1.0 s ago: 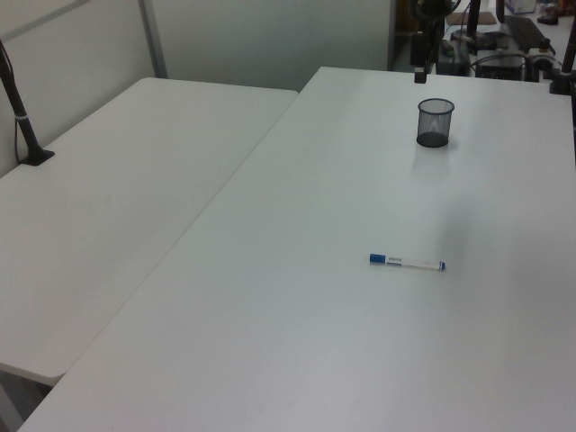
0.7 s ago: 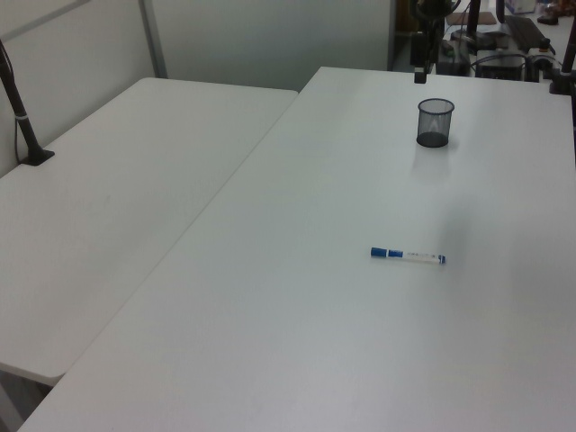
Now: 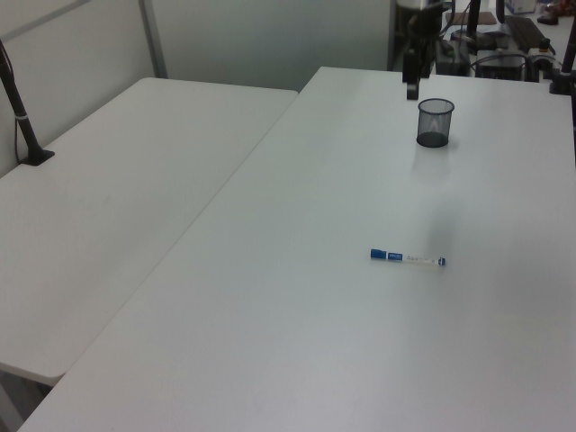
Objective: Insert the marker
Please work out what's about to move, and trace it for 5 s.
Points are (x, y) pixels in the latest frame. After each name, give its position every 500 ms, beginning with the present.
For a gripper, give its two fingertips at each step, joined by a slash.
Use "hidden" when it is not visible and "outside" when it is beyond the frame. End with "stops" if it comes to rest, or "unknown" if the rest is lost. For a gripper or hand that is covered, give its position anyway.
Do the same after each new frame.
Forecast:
blue and white marker: (408, 258) (408, 256) (408, 254) (408, 256) (407, 254) (402, 228) (386, 142) (401, 93) (419, 83) (419, 92) (428, 111)
gripper: (424, 78)/(413, 98) (414, 141)/(411, 166) (399, 197)/(397, 223) (391, 235)/(388, 252) (387, 252)/(386, 260) (380, 235)/(378, 240) (368, 136)/(364, 139) (391, 79)/(388, 82) (408, 73)/(405, 76) (409, 83)/(406, 86) (418, 79)/(404, 92)

